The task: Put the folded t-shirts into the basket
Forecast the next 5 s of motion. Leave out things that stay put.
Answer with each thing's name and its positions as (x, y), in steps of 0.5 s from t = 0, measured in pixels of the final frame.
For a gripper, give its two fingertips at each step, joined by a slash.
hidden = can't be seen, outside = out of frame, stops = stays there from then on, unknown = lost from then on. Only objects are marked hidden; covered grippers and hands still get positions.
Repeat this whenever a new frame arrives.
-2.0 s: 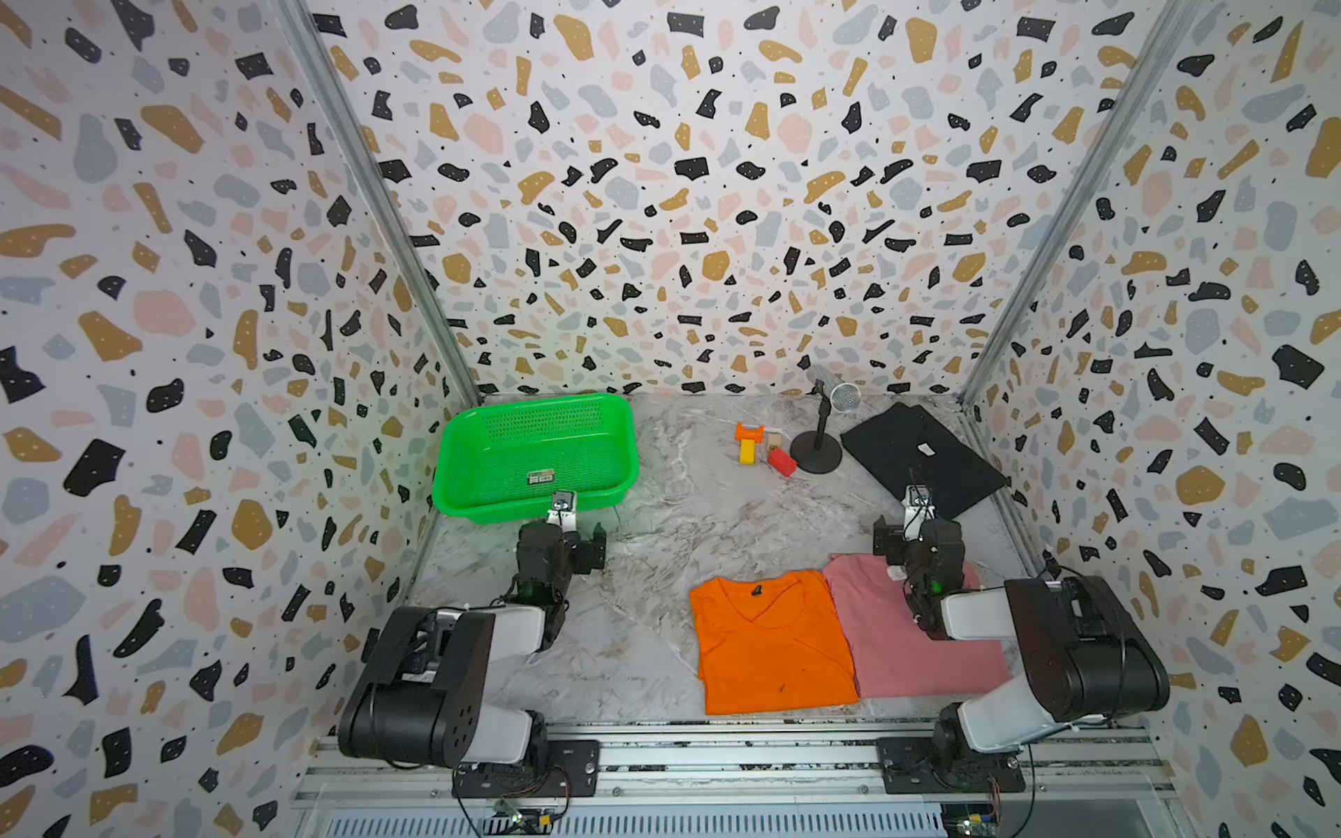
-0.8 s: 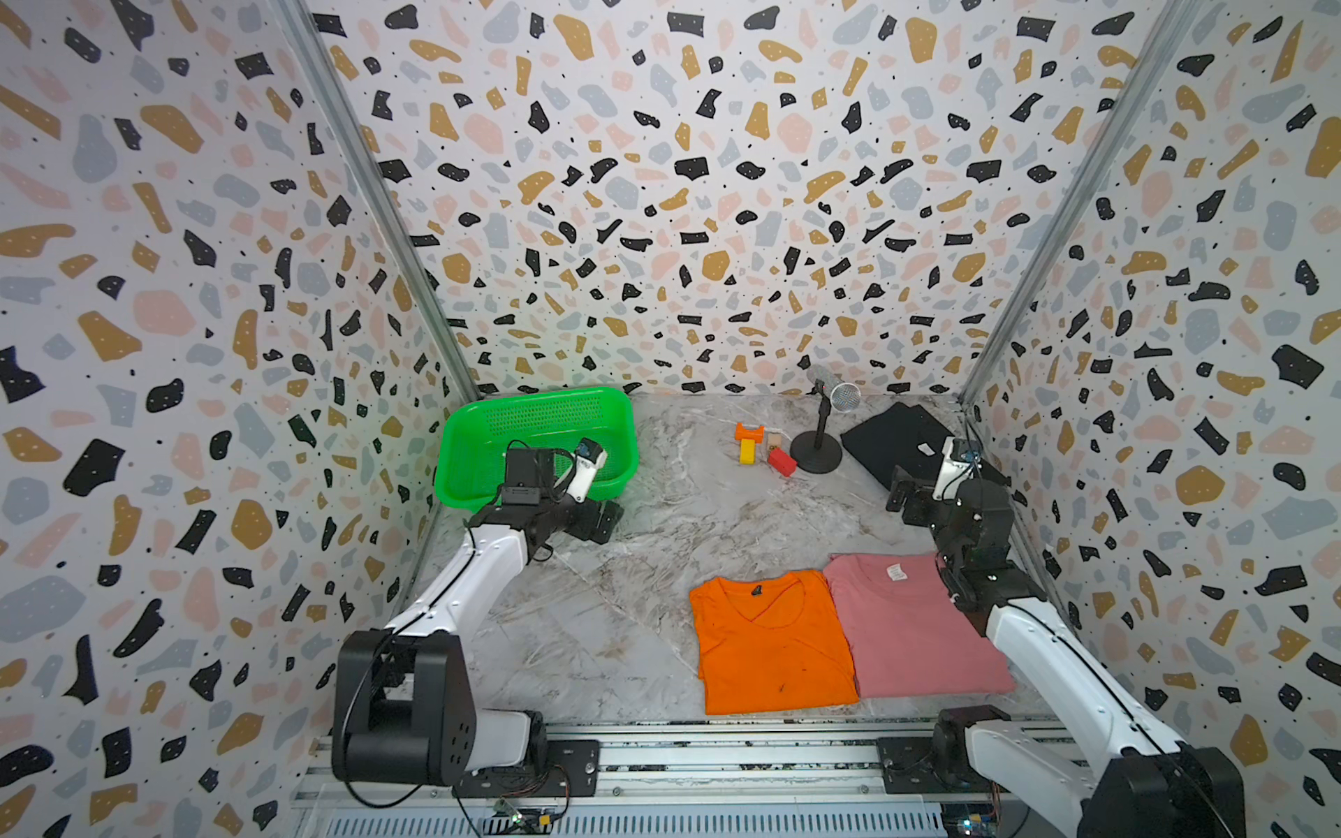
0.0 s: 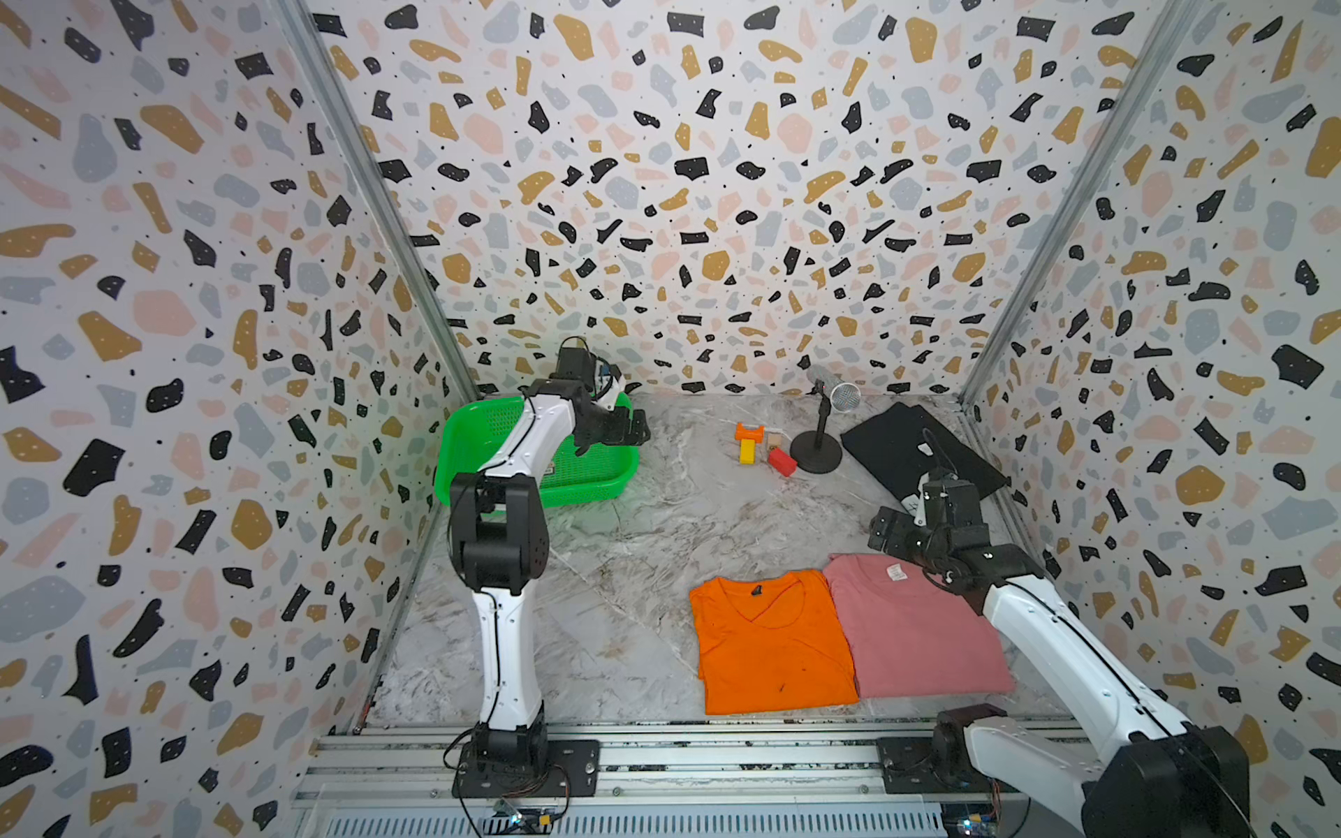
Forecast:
green plastic basket: (539, 448) (549, 450) (627, 461) (665, 466) stops
left gripper: (645, 413)/(645, 442) (673, 444)/(679, 469) (746, 449)/(755, 478) (753, 434)/(764, 463) (710, 435)/(718, 466) (724, 461)/(727, 493) (733, 476)/(727, 506) (738, 484)/(727, 513) (746, 484)/(738, 513) (777, 501)/(769, 528) (771, 505)/(758, 532)
right gripper: (880, 513)/(870, 545) (897, 501)/(882, 530) (948, 492)/(955, 523) (978, 476)/(992, 507) (980, 474)/(992, 507) (951, 474)/(966, 509) (925, 486)/(938, 520) (916, 492)/(930, 524) (880, 509)/(897, 536) (916, 482)/(928, 513) (980, 482)/(999, 524)

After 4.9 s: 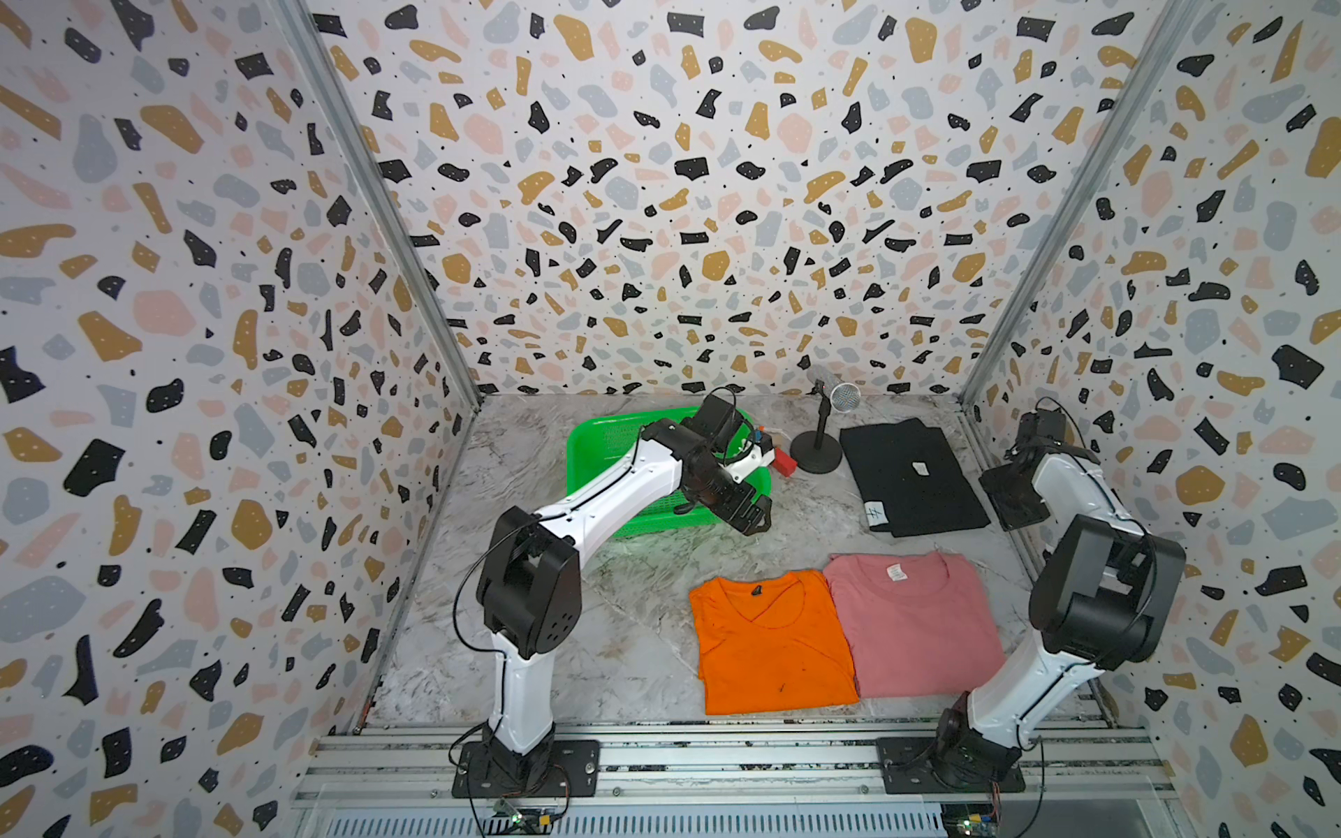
left gripper: (771, 505)/(758, 532) (769, 505)/(756, 532) (769, 505)/(756, 532) (769, 505)/(756, 532) (770, 504)/(757, 531) (771, 501)/(758, 529) (773, 501)/(760, 530) (792, 507)/(781, 535) (818, 511)/(811, 538) (849, 520)/(845, 543) (892, 538)/(889, 559)
right gripper: (983, 480)/(1002, 522) (968, 490)/(987, 532) (969, 474)/(994, 520) (969, 470)/(995, 514) (969, 478)/(989, 518) (973, 483)/(986, 523) (971, 489)/(975, 517) (967, 490)/(969, 514) (963, 495)/(965, 513) (959, 498)/(961, 513) (952, 505)/(954, 518)

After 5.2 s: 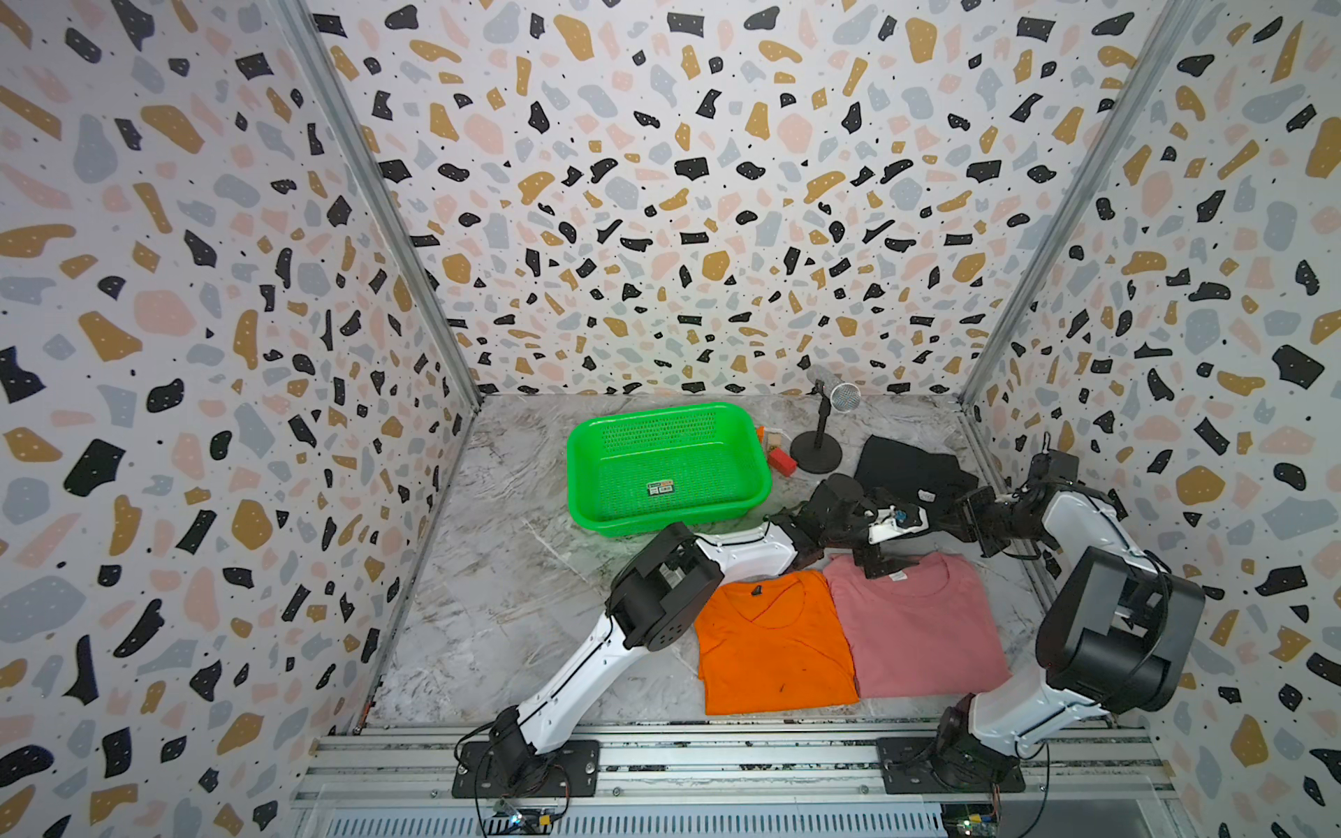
left gripper: (911, 547)/(907, 568) (932, 534)/(928, 551) (937, 536)/(932, 551) (936, 534)/(932, 549) (902, 534)/(892, 549) (876, 523)/(867, 536) (872, 534)/(863, 546) (871, 532)/(863, 544) (870, 528)/(861, 541) (870, 520)/(862, 532) (872, 510)/(863, 520)
right gripper: (947, 509)/(949, 522) (945, 509)/(947, 522) (947, 509)/(949, 522) (943, 511)/(945, 526) (971, 488)/(981, 528) (981, 491)/(995, 539) (963, 493)/(977, 545) (957, 486)/(971, 538) (962, 492)/(968, 545) (962, 493)/(968, 538) (962, 496)/(966, 519)

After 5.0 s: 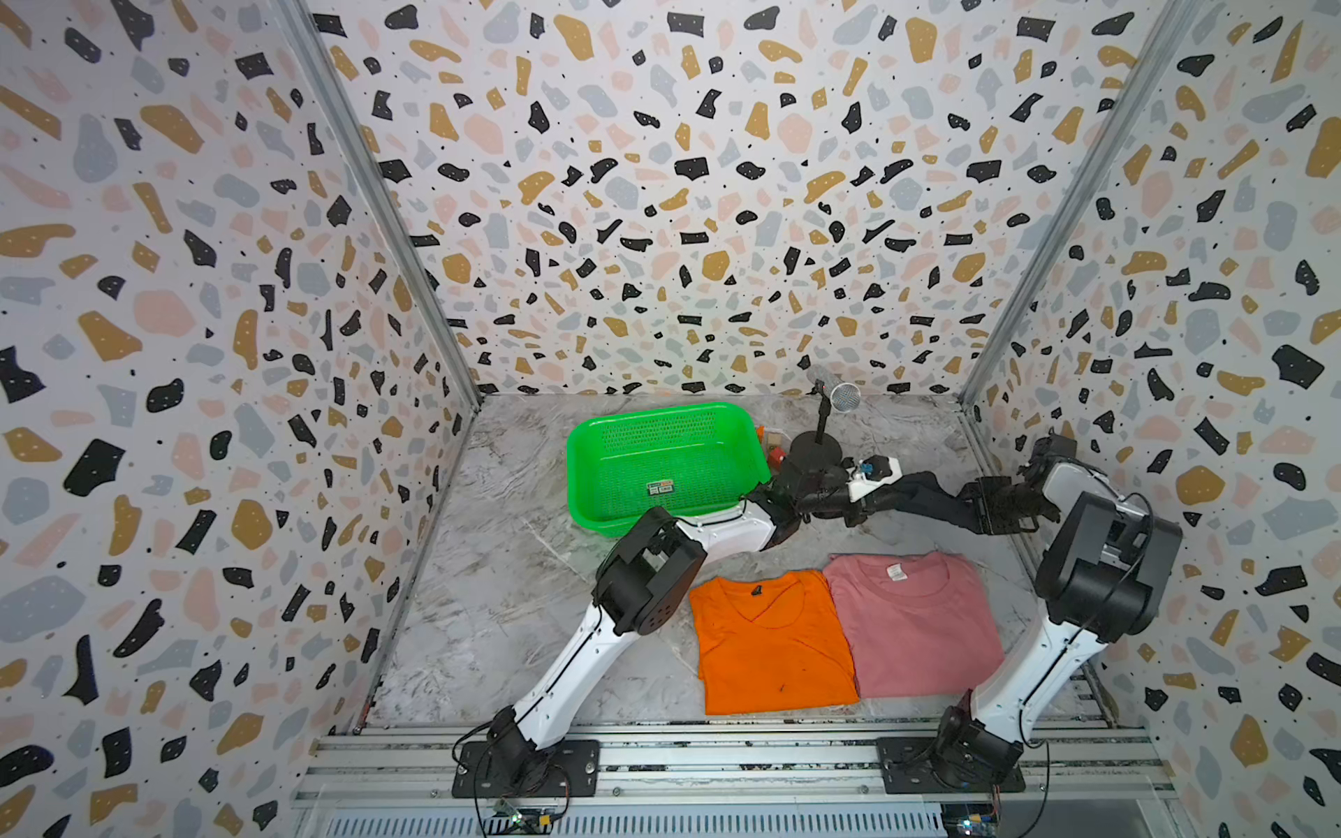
black folded t-shirt: (903, 499) (900, 497) (883, 487) (826, 483) (741, 498) (686, 464) (672, 437) (668, 439) (668, 440) (670, 459) (678, 476)
left gripper: (872, 509)/(863, 520) (865, 509)/(856, 519) (838, 497)/(829, 505) (762, 486)/(754, 493) (674, 504)/(666, 510) (628, 461)/(620, 468) (616, 439)/(609, 445) (614, 443)/(608, 449) (613, 441)/(607, 447) (609, 458)/(604, 467) (613, 470)/(606, 497)
right gripper: (962, 497)/(966, 517) (966, 491)/(968, 503) (964, 462)/(966, 473) (916, 458)/(918, 468) (826, 463)/(830, 471) (763, 423)/(767, 432) (738, 400)/(742, 409) (730, 407)/(735, 416) (727, 409)/(732, 417) (729, 437)/(735, 446) (735, 433)/(746, 447)

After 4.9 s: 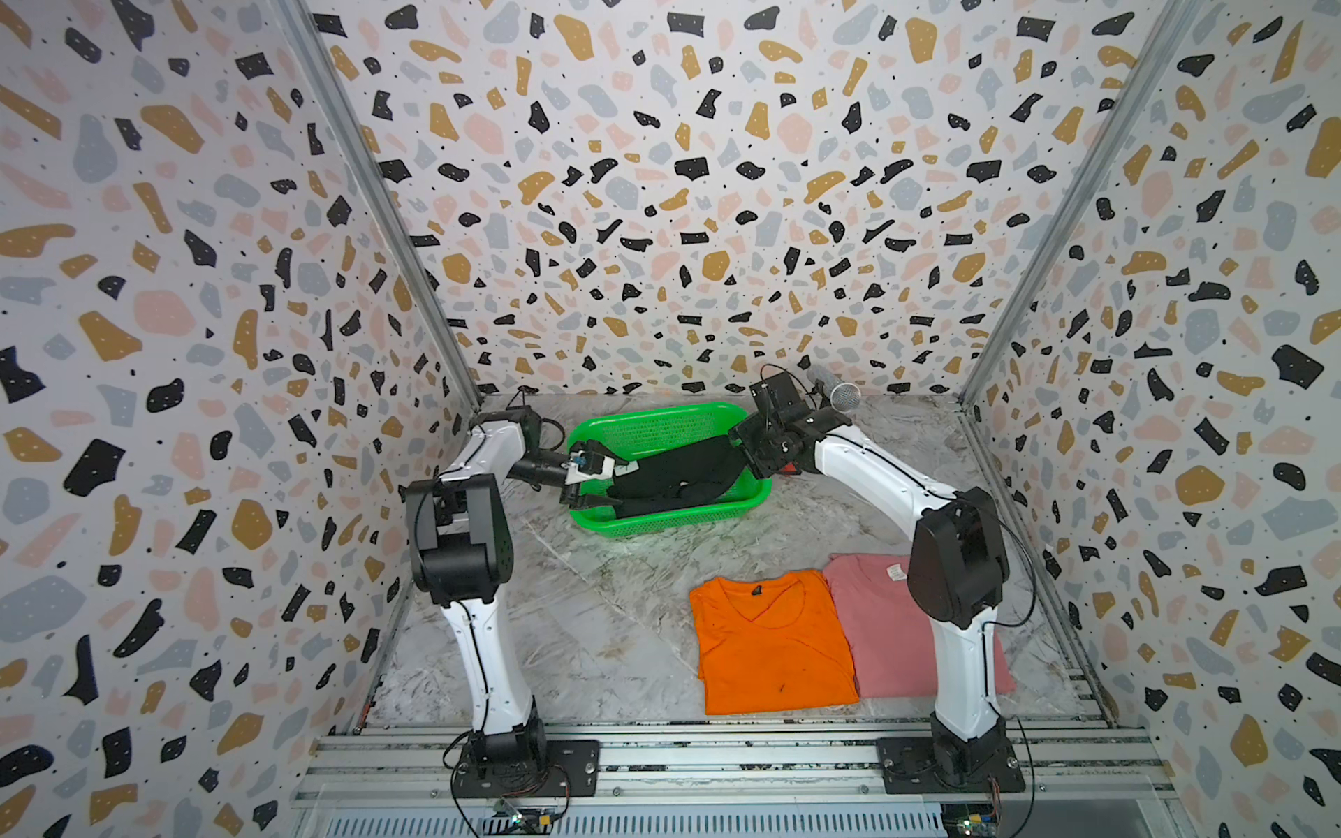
green plastic basket: (668, 467) (668, 467) (668, 467) (668, 467) (668, 467) (667, 466) (666, 465) (666, 465) (654, 472) (624, 501) (627, 517)
black folded t-shirt: (677, 476) (681, 476) (681, 476) (681, 477) (680, 476) (676, 473) (675, 471) (675, 473) (664, 480) (637, 505) (639, 522)
left gripper: (614, 478)/(608, 501) (609, 444)/(602, 482) (624, 472)/(605, 486) (621, 475)/(601, 488) (623, 467)/(603, 480) (624, 457)/(606, 469) (628, 418)/(604, 429) (624, 426)/(599, 437) (602, 444)/(578, 454) (564, 486)/(549, 500) (572, 520)/(562, 536)
right gripper: (735, 440)/(744, 453) (731, 408)/(750, 429) (707, 432)/(726, 447) (702, 446)/(722, 459) (706, 442)/(725, 455) (721, 419)/(734, 435) (741, 424)/(750, 441) (751, 439)/(759, 456) (742, 449)/(751, 463) (718, 467)/(730, 479) (696, 482)/(710, 497)

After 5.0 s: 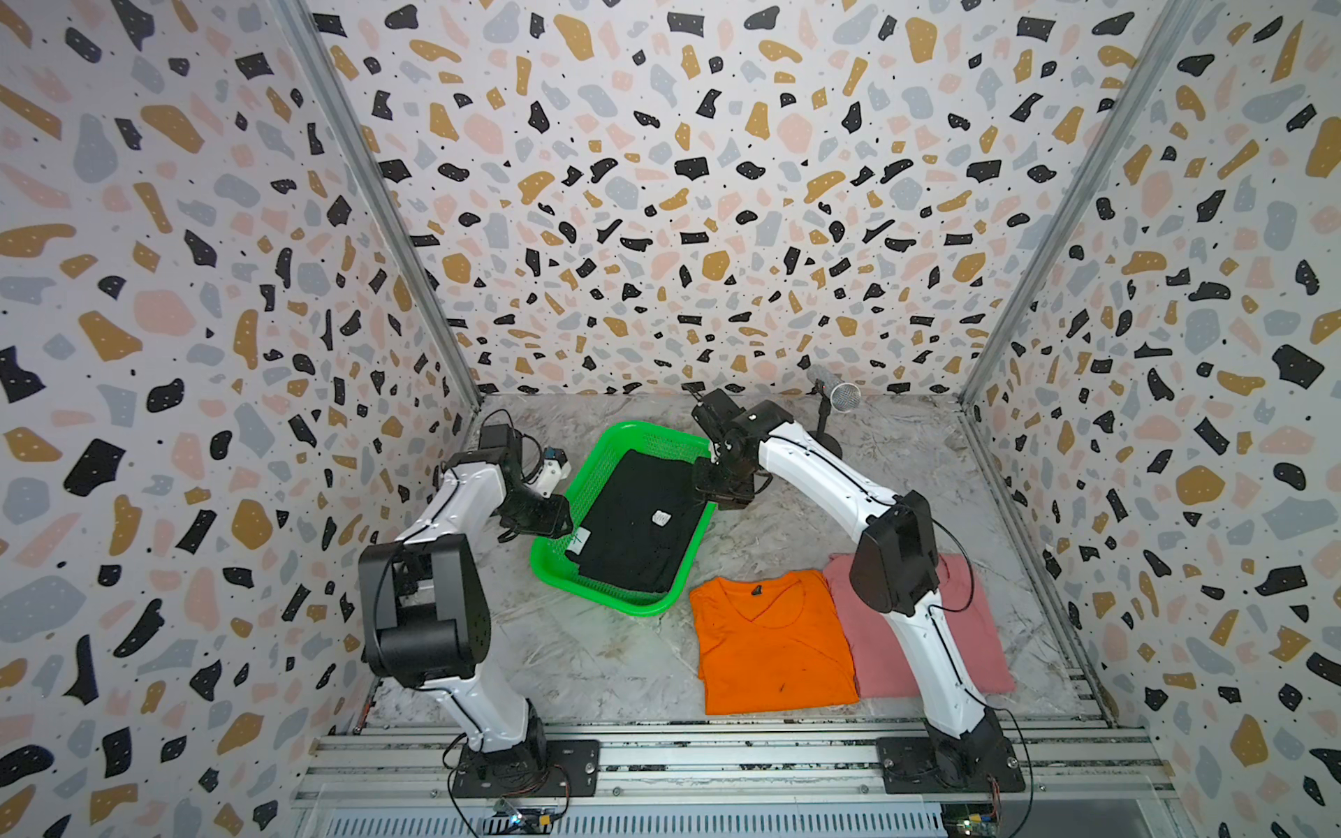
green plastic basket: (627, 517) (634, 525) (635, 539) (635, 540) (630, 525) (619, 486) (655, 479) stops
black folded t-shirt: (639, 522) (637, 529) (633, 543) (633, 545) (630, 529) (618, 492) (653, 485) stops
left gripper: (572, 520)/(562, 536) (553, 486)/(536, 507) (555, 453)/(532, 470) (587, 473)/(566, 484) (570, 463)/(554, 478) (541, 461)/(535, 486) (572, 465)/(569, 492) (570, 441)/(568, 469) (581, 468)/(576, 495) (620, 540)/(595, 563) (645, 595)/(622, 612)
right gripper: (696, 482)/(710, 497) (679, 473)/(692, 487) (655, 462)/(668, 479) (677, 423)/(691, 444) (706, 470)/(721, 491) (712, 480)/(720, 496) (729, 476)/(737, 491) (750, 450)/(760, 470) (769, 544)/(784, 546) (765, 653)/(785, 633) (735, 649)/(750, 631)

